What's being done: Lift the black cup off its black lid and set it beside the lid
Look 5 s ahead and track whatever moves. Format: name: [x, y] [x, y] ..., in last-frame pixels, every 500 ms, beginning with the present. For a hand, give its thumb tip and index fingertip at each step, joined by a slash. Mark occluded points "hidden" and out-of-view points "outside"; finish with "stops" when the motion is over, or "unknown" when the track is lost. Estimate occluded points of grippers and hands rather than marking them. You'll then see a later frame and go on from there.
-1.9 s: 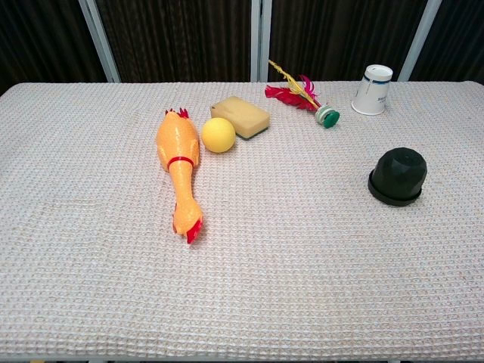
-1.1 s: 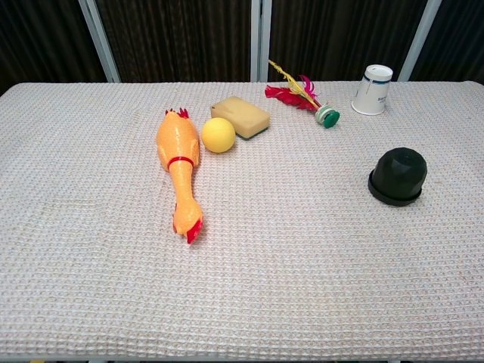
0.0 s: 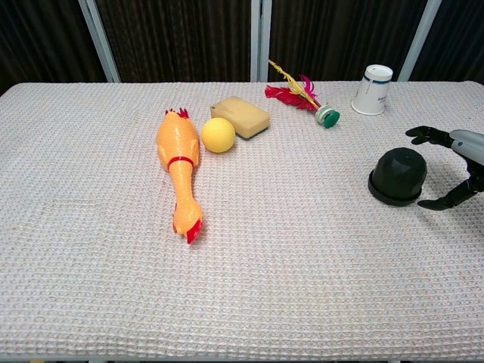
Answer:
black dice cup: [399, 173] [399, 173] [399, 173] [398, 173] [397, 170] [399, 166] [406, 158] [408, 100] [421, 77] [432, 44] [421, 62]
round black lid: [395, 186] [395, 186] [395, 186] [394, 185] [393, 183] [396, 178] [402, 171] [402, 114] [414, 91] [424, 59] [413, 77]
black and silver robot hand: [419, 203]/[407, 133] [403, 207]/[392, 140] [400, 206]/[390, 139] [398, 206]/[386, 140] [395, 202]/[386, 135] [397, 197]/[389, 138] [402, 190]/[395, 140] [402, 137]/[397, 79] [413, 115]/[413, 54] [419, 88]/[424, 25] [411, 105]/[414, 41]

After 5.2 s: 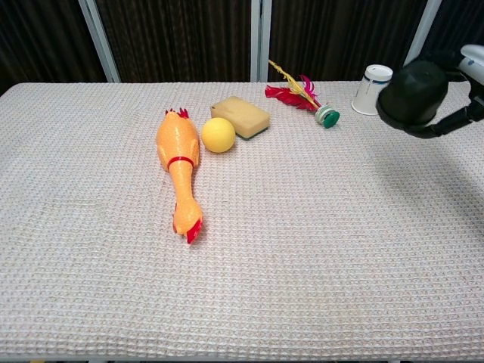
black dice cup: [414, 93] [450, 2] hidden [430, 54] [450, 24] [421, 88] [428, 73] [432, 65] [421, 81] [394, 99] [386, 111]
round black lid: [406, 107] [442, 7] hidden [423, 69] [444, 38] [414, 102] [420, 88] [425, 80] [415, 95] [388, 113] [380, 124]
black and silver robot hand: [406, 131]/[408, 69] [437, 26]/[446, 0] outside [420, 93]/[427, 36] [438, 64]/[447, 14] [411, 124]/[418, 65] [419, 111]/[425, 49] [421, 103]/[430, 43] [411, 118]/[417, 59] [386, 135]/[389, 77] [379, 146]/[381, 90]

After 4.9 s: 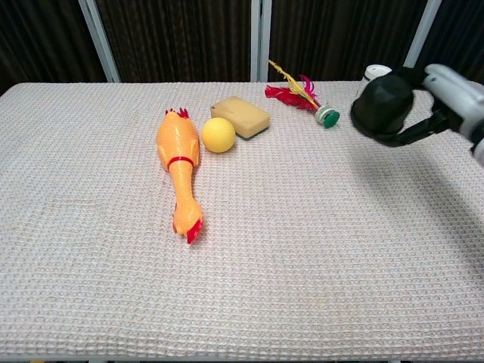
black dice cup: [384, 104] [390, 128] [387, 149] [386, 166] [386, 169] [384, 161] [391, 138] [444, 136] [454, 153] [448, 168] [448, 173]
round black lid: [378, 118] [385, 141] [384, 161] [381, 178] stops
black and silver robot hand: [377, 141]/[380, 83] [384, 162]/[383, 108] [385, 180]/[380, 129] [382, 197]/[374, 132] [389, 187]/[381, 115] [386, 177]/[378, 129] [392, 156]/[387, 112] [445, 155]/[443, 111] [455, 169]/[452, 123] [462, 187]/[453, 128] [482, 195]/[467, 132]

